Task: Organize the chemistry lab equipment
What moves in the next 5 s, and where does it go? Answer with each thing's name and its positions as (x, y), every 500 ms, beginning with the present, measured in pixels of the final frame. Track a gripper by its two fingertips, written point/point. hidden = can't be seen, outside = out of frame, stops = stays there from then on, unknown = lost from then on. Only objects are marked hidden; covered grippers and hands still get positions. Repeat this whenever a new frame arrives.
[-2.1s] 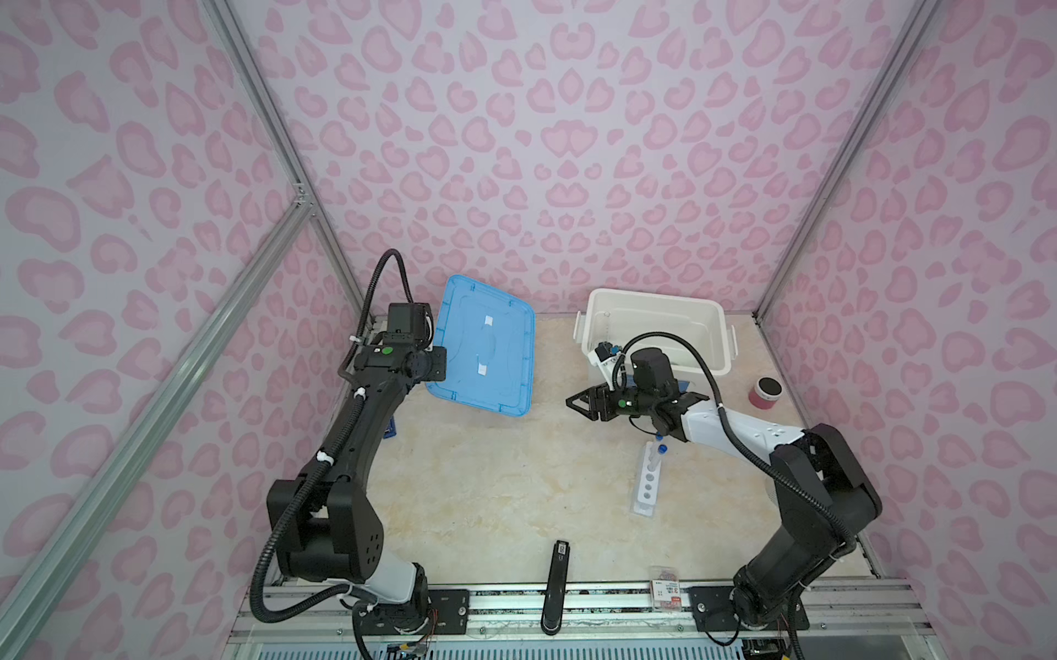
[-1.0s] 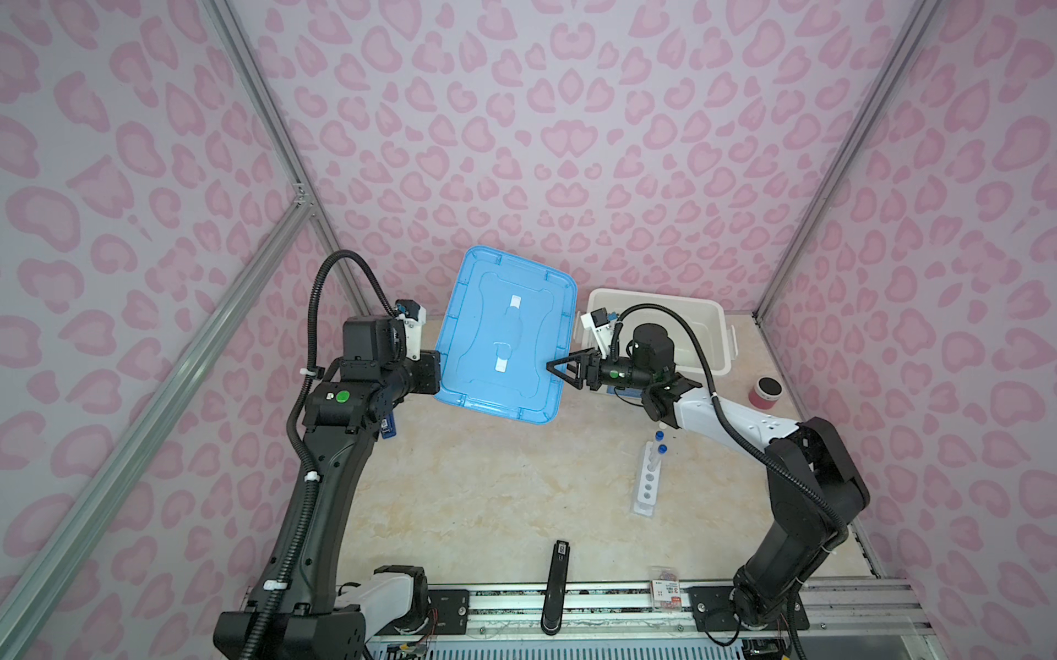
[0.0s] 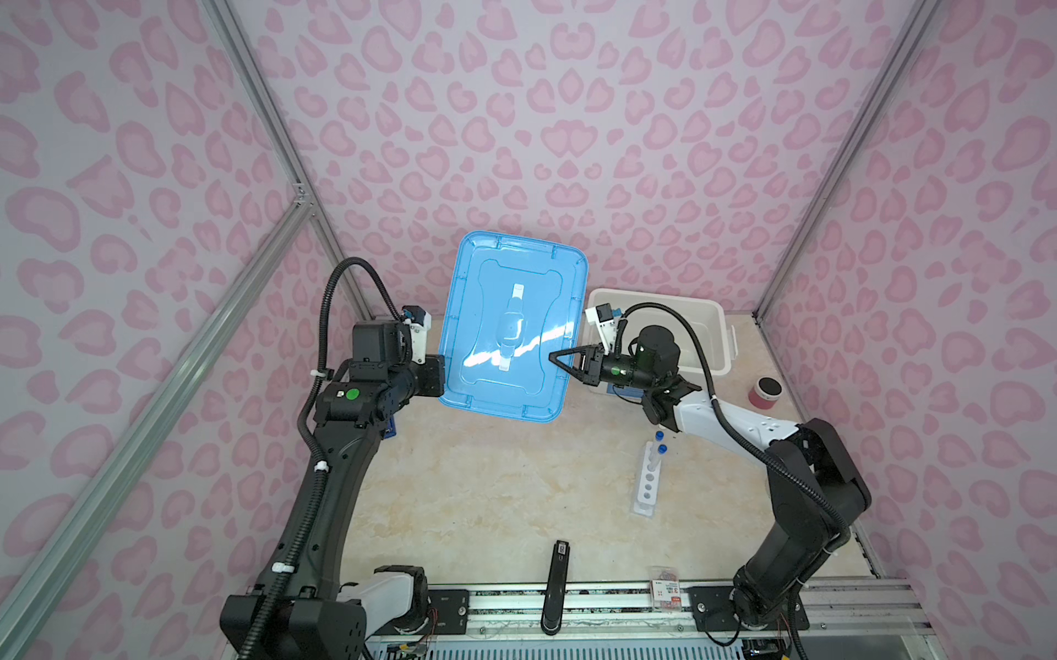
blue plastic lid: (514, 327) (516, 320) (534, 296) (554, 279) (570, 285) (580, 313) (567, 319) stops
robot's left gripper: (440, 364)/(441, 364) (433, 361)/(451, 362) (419, 342)/(447, 342) (429, 320)/(454, 313) (445, 307)/(465, 291) (462, 303)/(473, 283) (477, 301)/(482, 279) (487, 303)/(491, 283) (496, 311)/(497, 294) (497, 318)/(498, 307) (497, 311)/(497, 306)
robot's right gripper: (550, 356)/(551, 355) (551, 352)/(553, 351) (572, 325)/(575, 323) (600, 308)/(604, 304) (616, 320)/(620, 316) (612, 336)/(615, 332) (596, 344)/(599, 341) (590, 348)/(592, 345) stops

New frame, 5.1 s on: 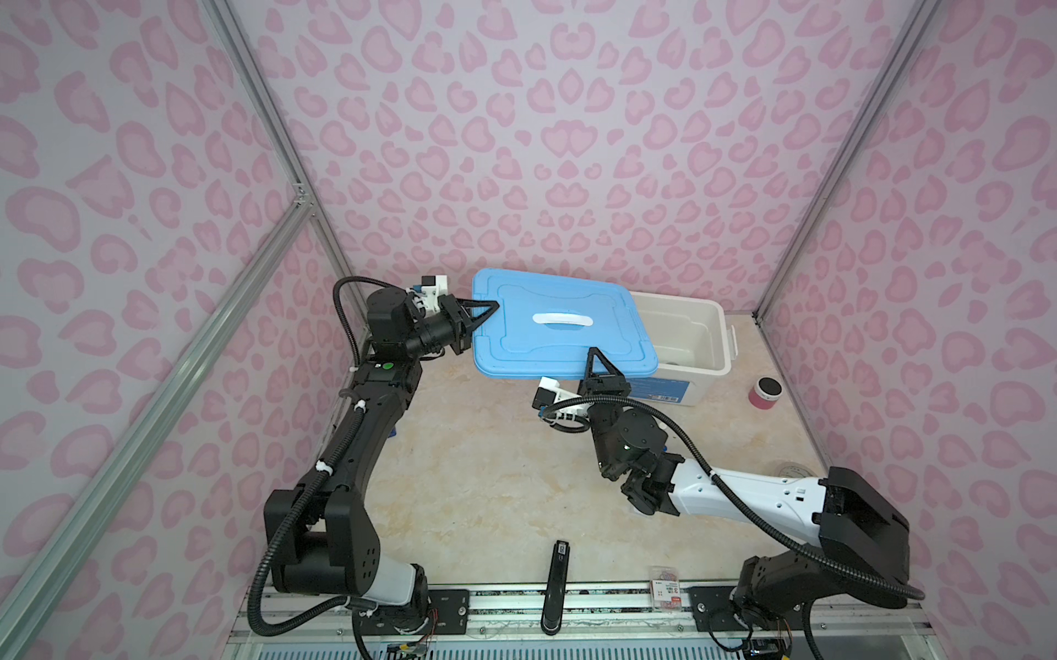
blue plastic lid: (561, 323) (558, 307) (557, 291) (559, 297) (568, 306) (583, 309) (599, 310) (613, 311) (619, 315) (627, 318) (635, 320)
robot's left gripper: (497, 309)/(497, 305) (495, 289)/(495, 285) (493, 272)/(493, 268) (497, 278)/(497, 275) (508, 285)/(508, 282) (522, 284)/(522, 281) (538, 286)/(538, 283) (559, 292)/(559, 288) (563, 300)/(565, 294) (572, 301)/(574, 295) (578, 304)/(582, 297)
robot's right gripper: (590, 356)/(594, 349) (588, 366)/(595, 353) (610, 374)/(625, 358) (687, 337)/(715, 328) (663, 330)/(680, 328) (651, 328)/(662, 327) (666, 326)/(676, 327) (676, 331)/(687, 335) (683, 330)/(694, 333) (690, 329)/(700, 333) (699, 331)/(709, 335)

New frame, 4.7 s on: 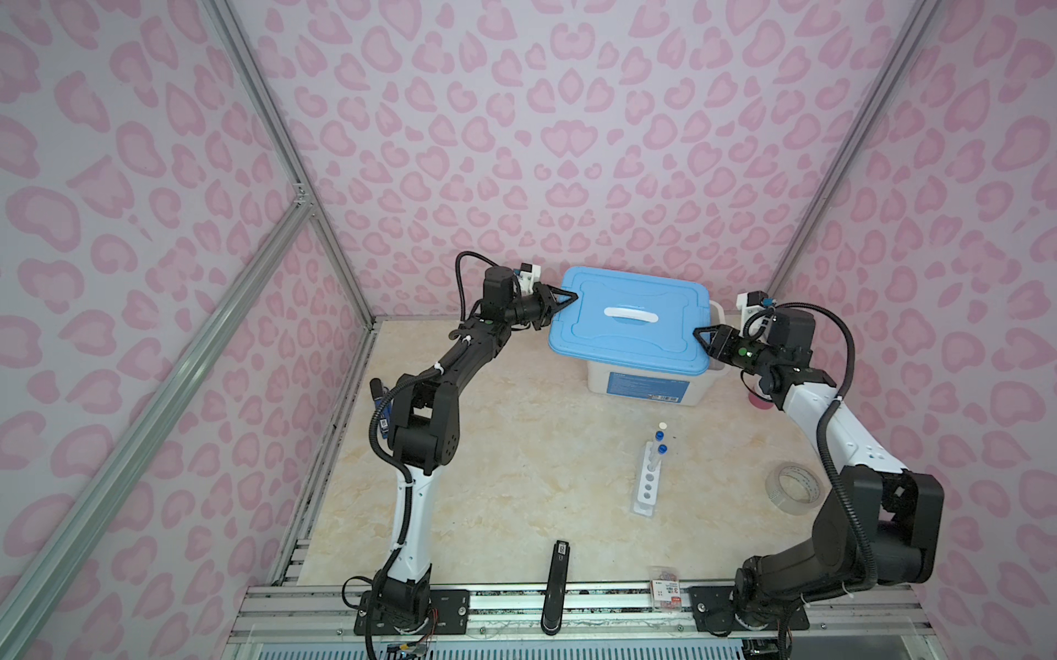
blue plastic lid: (631, 318) (637, 321) (642, 322) (645, 322) (647, 324) (651, 325) stops
robot's left gripper: (575, 302)/(578, 296) (580, 305)/(584, 298) (585, 303)/(590, 297) (586, 306)/(594, 299) (588, 309)/(599, 301) (590, 313)/(603, 306) (594, 311)/(607, 304) stops
robot's right gripper: (694, 331)/(704, 335) (701, 333)/(711, 337) (708, 334)/(717, 338) (711, 335)/(720, 340) (718, 330)/(726, 335) stops

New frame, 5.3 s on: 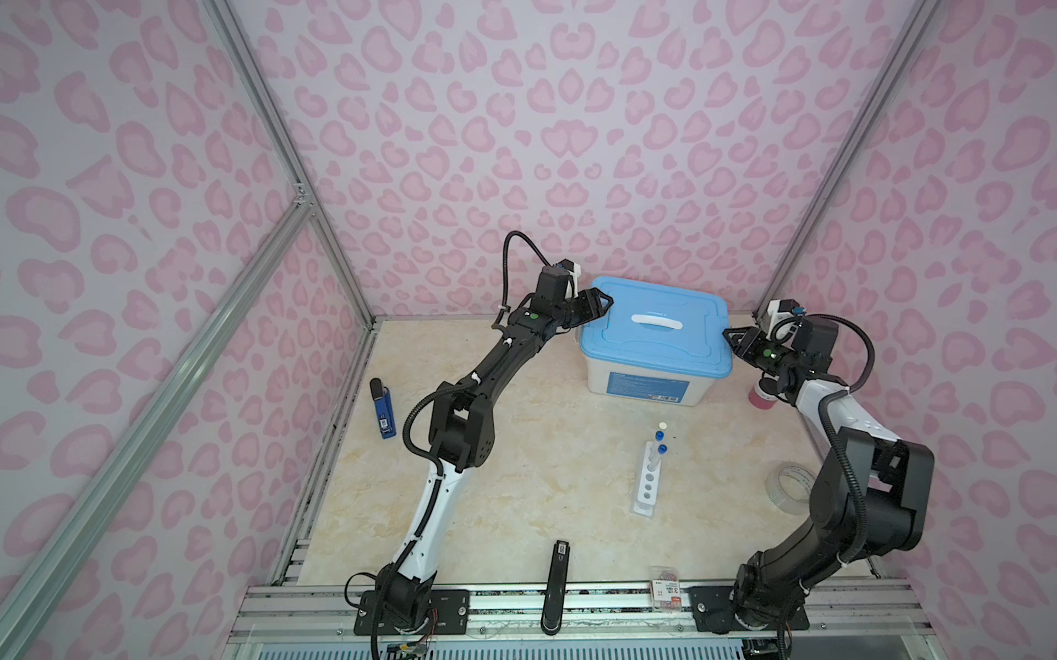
robot's left gripper: (593, 308)/(611, 300) (588, 307)/(608, 300) (579, 314)/(600, 308) (577, 313)/(599, 307) (574, 316)/(596, 310) (574, 316)/(595, 310) (567, 319)/(587, 313) (564, 319)/(584, 313) (562, 326)/(583, 320) (559, 331)/(580, 326) (550, 329)/(573, 325)
robot's right gripper: (724, 331)/(732, 336) (725, 332)/(731, 336) (725, 333)/(734, 339) (728, 333)/(741, 340) (723, 335)/(739, 343) (722, 334)/(735, 340) (717, 328)/(730, 334) (713, 328)/(727, 333) (708, 328)/(728, 334) (706, 330)/(726, 335) (696, 333)/(714, 337)

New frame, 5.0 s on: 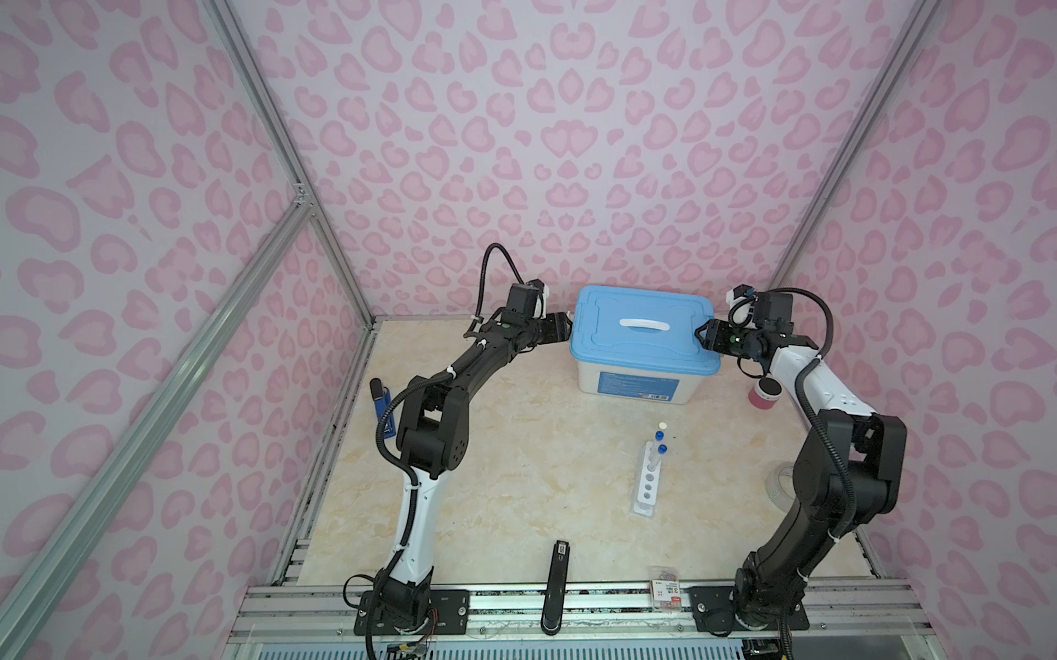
blue plastic lid: (644, 328) (642, 328) (639, 329) (637, 329) (635, 330) (621, 332) (604, 335) (590, 337) stops
white plastic bin: (644, 346) (642, 346) (639, 347) (636, 347) (633, 348) (619, 349) (603, 351) (588, 354) stops
robot's left gripper: (550, 329)/(573, 325) (546, 328)/(571, 327) (544, 322)/(569, 322) (539, 320)/(565, 322) (542, 288)/(570, 293) (560, 257)/(586, 269) (580, 267)/(602, 277) (582, 281)/(603, 290) (577, 300)/(598, 308) (574, 318)/(588, 324) (578, 327)/(590, 336)
robot's right gripper: (696, 333)/(714, 337) (693, 332)/(710, 336) (691, 332)/(709, 335) (689, 332)/(706, 336) (686, 333)/(703, 336) (676, 334)/(693, 336) (658, 338)/(675, 338) (639, 344)/(655, 341) (639, 345)/(657, 342) (657, 337)/(675, 338) (661, 337)/(679, 340)

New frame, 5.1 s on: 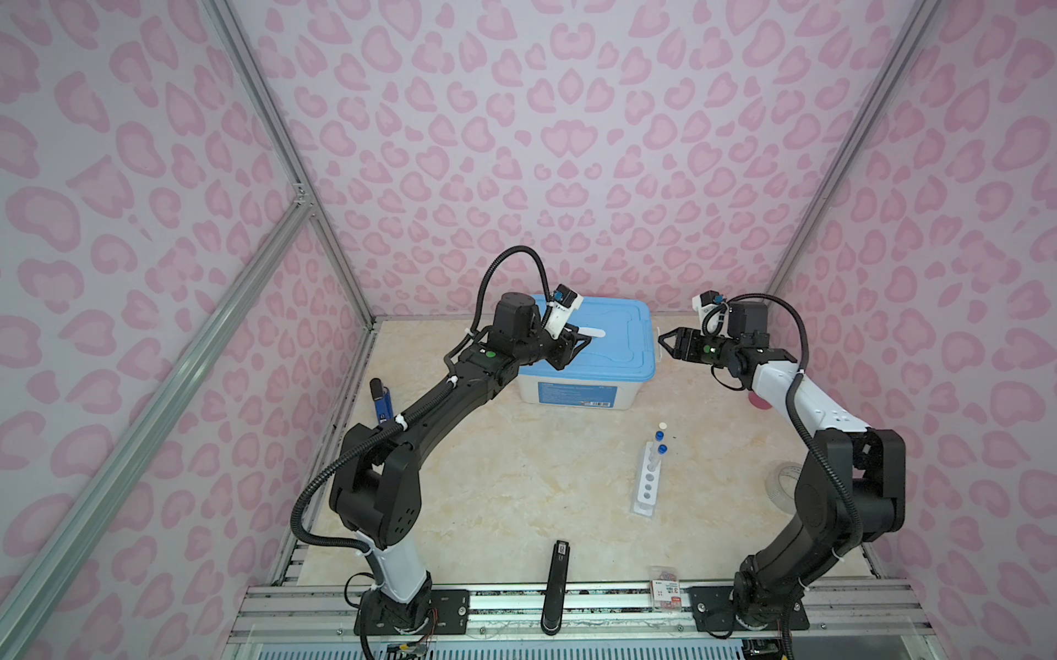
robot's right gripper: (660, 339)/(678, 342) (652, 340)/(670, 344) (643, 341)/(660, 345) (642, 338)/(656, 341) (638, 338)/(654, 338) (642, 339)/(660, 339) (637, 339)/(654, 339) stops

